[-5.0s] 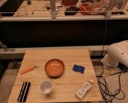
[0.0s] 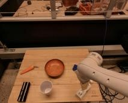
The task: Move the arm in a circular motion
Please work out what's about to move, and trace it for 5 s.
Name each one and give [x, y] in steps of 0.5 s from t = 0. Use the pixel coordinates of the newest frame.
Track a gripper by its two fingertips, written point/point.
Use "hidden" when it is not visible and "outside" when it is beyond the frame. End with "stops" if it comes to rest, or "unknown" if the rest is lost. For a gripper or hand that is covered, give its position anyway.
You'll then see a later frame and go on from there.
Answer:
robot's right gripper: [83, 89]/[75, 72] [78, 87]/[70, 71] [74, 84]/[65, 70] [73, 80]/[64, 67] [74, 76]/[65, 64] [74, 74]/[66, 62] [73, 71]/[64, 60] [74, 69]/[65, 58] [77, 69]/[68, 58] [78, 69]/[69, 58] [80, 69]/[71, 58]

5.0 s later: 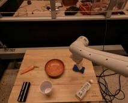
robot's right gripper: [80, 69]/[71, 58] [81, 70]/[72, 59] [82, 71]/[72, 60] [80, 73]/[70, 63] [77, 72]/[67, 63] [76, 71]/[66, 62] [79, 69]/[68, 60] [78, 69]/[67, 60] [78, 68]/[67, 61] [79, 68]/[67, 61] [80, 68]/[67, 62]

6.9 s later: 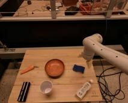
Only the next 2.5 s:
robot's right gripper: [90, 68]/[79, 59] [90, 75]/[79, 64] [84, 77]/[72, 67] [77, 73]/[64, 65] [74, 67]/[61, 60] [81, 64]/[69, 56]

